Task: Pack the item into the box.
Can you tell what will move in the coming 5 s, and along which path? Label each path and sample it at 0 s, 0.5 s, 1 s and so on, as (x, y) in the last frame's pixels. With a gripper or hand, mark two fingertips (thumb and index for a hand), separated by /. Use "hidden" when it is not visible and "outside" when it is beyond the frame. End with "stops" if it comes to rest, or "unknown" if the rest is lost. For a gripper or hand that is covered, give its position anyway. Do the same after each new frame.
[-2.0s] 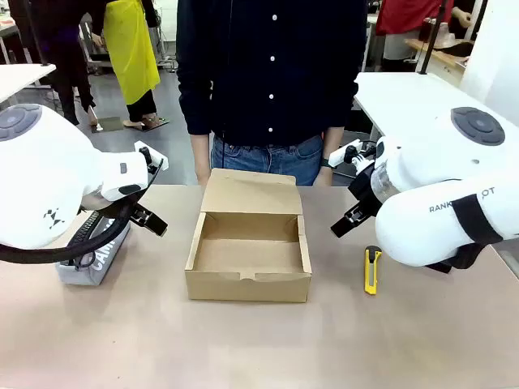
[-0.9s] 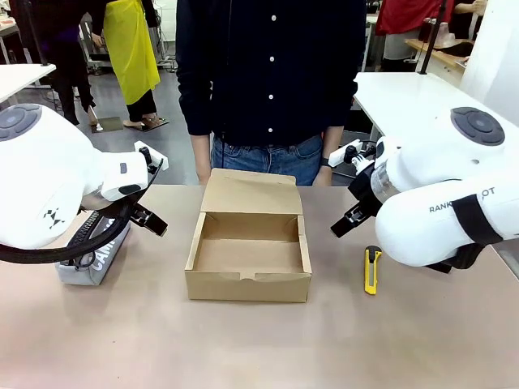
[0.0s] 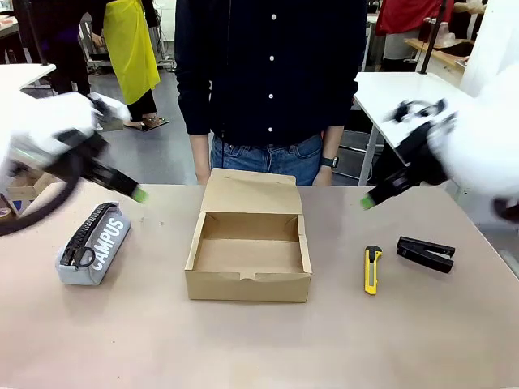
hand on the right: (313, 187)/(318, 199) (332, 179)/(339, 190) (351, 171)/(360, 181) (369, 170)/(385, 182) (385, 192)/(419, 213) (386, 191)/(420, 212) (385, 190)/(418, 212) (385, 190)/(418, 211) (383, 191)/(416, 213) (383, 192)/(415, 215) (382, 194)/(414, 216)
robot's left gripper: (150, 204)/(123, 190) outside outside outside stops
robot's right gripper: (386, 192)/(359, 206) outside/(511, 184) outside outside outside outside (515, 225)/(502, 228) (474, 202)/(476, 232) (470, 203)/(473, 233) (460, 210)/(464, 240) (437, 233)/(440, 260)

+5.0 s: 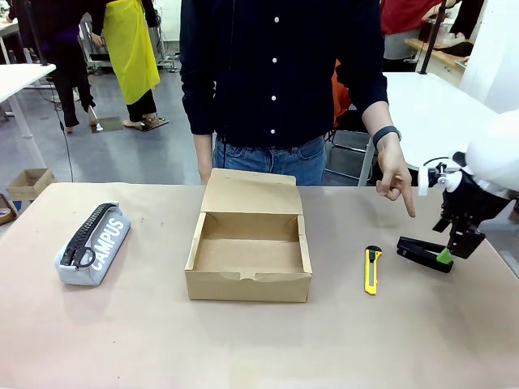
black stapler: (426, 254) (426, 254) (426, 254) (426, 254) (424, 252) (424, 251) (432, 232) (437, 227) (408, 213) (324, 201) (258, 226)
hand on the left: (212, 186)/(208, 198) (212, 186)/(208, 198) (210, 187)/(206, 198) (208, 187)/(204, 199) (205, 187)/(200, 199) (197, 188)/(192, 201) (194, 190)/(189, 202) (191, 190)/(186, 202) (192, 188)/(188, 201) (198, 187)/(194, 199) (206, 187)/(201, 199)
hand on the right: (382, 194)/(414, 216) (380, 194)/(412, 217) (377, 193)/(407, 215) (374, 191)/(404, 213) (370, 187)/(401, 208) (321, 164)/(333, 176) (306, 186)/(309, 196) (308, 187)/(312, 198) (304, 186)/(310, 198) (300, 186)/(306, 199) (308, 186)/(314, 199)
robot's right gripper: (437, 233)/(440, 260) (428, 240)/(431, 264) (425, 243)/(427, 266) (423, 250)/(424, 264) (421, 251)/(422, 264) (421, 252)/(422, 262) (427, 234)/(429, 245) (433, 226)/(437, 239) (418, 217)/(422, 230) (308, 194)/(312, 208) (252, 225)/(256, 238)

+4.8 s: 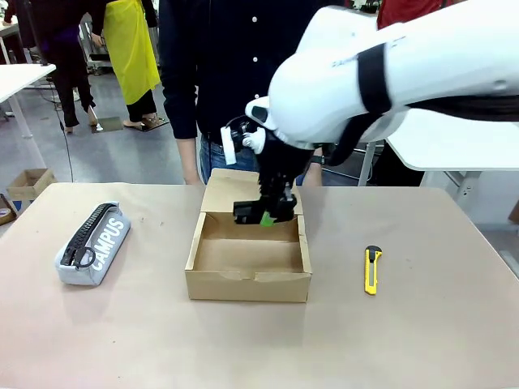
black stapler: (264, 211) (252, 243) (251, 256) (250, 267) stops
hand on the left: (202, 187)/(197, 199) (210, 187)/(206, 198) (212, 186)/(208, 198) (214, 186)/(210, 197) (213, 186)/(209, 197) (213, 186)/(209, 197) (213, 186)/(209, 197) (213, 186)/(209, 197) (213, 185)/(209, 197) (215, 149)/(209, 161) (223, 14)/(206, 18)
hand on the right: (303, 186)/(309, 199) (313, 186)/(319, 198) (315, 186)/(321, 198) (317, 186)/(322, 198) (317, 186)/(321, 198) (315, 186)/(320, 198) (314, 186)/(319, 198) (314, 186)/(319, 198) (312, 185)/(318, 197) (315, 151)/(322, 162) (327, 23)/(341, 28)
robot's right gripper: (261, 211)/(265, 224) (250, 243)/(253, 255) (247, 248)/(249, 260) (248, 240)/(253, 261) (252, 228)/(258, 254) (306, 209)/(308, 232) (444, 244)/(451, 244) (516, 272)/outside (501, 263)/(514, 240) stops

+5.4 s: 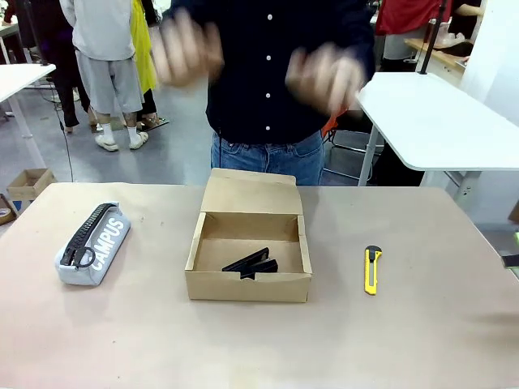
hand on the left: (214, 26)/(182, 12) (247, 217)/(231, 237) (249, 215)/(233, 235) (249, 211)/(234, 230) (236, 186)/(226, 202) (216, 175)/(210, 188) (197, 186)/(191, 198) (192, 188)/(186, 201) (191, 190)/(186, 202) (199, 185)/(194, 198) (208, 180)/(203, 194)
hand on the right: (298, 52)/(327, 46) (253, 213)/(268, 238) (256, 213)/(271, 239) (256, 207)/(270, 233) (271, 186)/(282, 203) (289, 177)/(295, 189) (292, 185)/(297, 197) (294, 187)/(298, 199) (296, 188)/(300, 200) (295, 186)/(300, 198) (303, 184)/(308, 197)
robot's left gripper: outside outside outside outside (33, 199)/(44, 225) (37, 200)/(47, 226) (150, 179)/(147, 211) (181, 182)/(173, 214) (183, 184)/(176, 215) (211, 187)/(203, 217) (222, 185)/(217, 215)
robot's right gripper: (504, 263)/(517, 240) (504, 263)/(517, 240) (503, 263)/(516, 240) (419, 217)/(423, 193) (334, 213)/(328, 188) (334, 212)/(329, 187) (329, 194)/(319, 165) (307, 204)/(298, 176) (309, 206)/(300, 178) (299, 212)/(289, 185) (290, 211)/(281, 184)

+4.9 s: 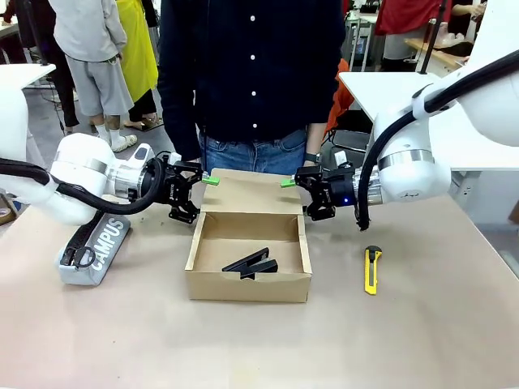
cardboard box with hinged lid: (248, 237) (248, 236) (247, 221) (247, 216) (247, 217) (247, 218) (247, 221) (247, 232) (246, 240) (246, 252) (246, 256)
hand on the left: (206, 182)/(201, 194) (214, 175)/(210, 190) (221, 173)/(217, 188) (222, 173)/(218, 188) (221, 174)/(217, 188) (219, 175)/(215, 189) (217, 175)/(213, 190) (217, 175)/(213, 190) (219, 177)/(214, 191) (226, 182)/(220, 194) (224, 183)/(218, 195)
hand on the right: (301, 184)/(306, 197) (312, 183)/(316, 196) (317, 186)/(321, 198) (319, 186)/(323, 199) (317, 186)/(321, 198) (313, 184)/(317, 196) (309, 183)/(313, 195) stops
robot's left gripper: (221, 185)/(216, 215) (221, 178)/(220, 207) (216, 169)/(218, 198) (212, 165)/(214, 192) (203, 163)/(208, 190) (204, 163)/(209, 189) (204, 162)/(213, 179) (201, 174)/(212, 182) (201, 194)/(213, 192) (199, 221)/(211, 210) (196, 225)/(205, 213)
robot's right gripper: (291, 211)/(281, 185) (289, 202)/(282, 177) (294, 197)/(286, 174) (289, 194)/(285, 174) (290, 194)/(287, 175) (290, 194)/(286, 175) (283, 186)/(281, 174) (283, 182)/(284, 181) (287, 190)/(288, 196) (287, 201)/(287, 209) (293, 212)/(293, 220)

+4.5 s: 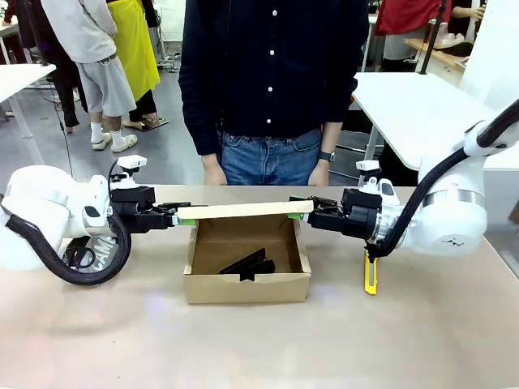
hand on the left: (226, 182)/(220, 194) (224, 183)/(218, 195) (223, 183)/(217, 196) (226, 184)/(220, 197) (223, 185)/(217, 198) (223, 186)/(217, 199) (224, 186)/(218, 199) (225, 186)/(218, 199) (225, 186)/(218, 199) (229, 175)/(223, 187) (236, 158)/(230, 168)
hand on the right: (309, 183)/(314, 195) (306, 184)/(312, 196) (307, 184)/(312, 197) (311, 186)/(316, 198) (310, 186)/(315, 198) (309, 186)/(314, 198) (309, 186)/(314, 198) (309, 186)/(314, 198) (309, 186)/(314, 198) (302, 175)/(307, 186) (291, 157)/(296, 165)
robot's left gripper: (199, 221)/(211, 210) (196, 225)/(205, 213) (146, 214)/(150, 200) (158, 193)/(163, 180) (206, 226)/(205, 208) (214, 243)/(212, 223) (212, 241)/(210, 221) (195, 227)/(197, 208) (117, 205)/(127, 202) (88, 198)/(99, 199) (92, 200)/(103, 200)
robot's right gripper: (287, 201)/(287, 209) (293, 212)/(293, 220) (343, 206)/(344, 212) (318, 194)/(321, 207) (279, 205)/(279, 228) (276, 229)/(276, 254) (278, 233)/(277, 258) (297, 210)/(294, 230) (352, 198)/(353, 194) (382, 194)/(385, 184) (375, 194)/(378, 185)

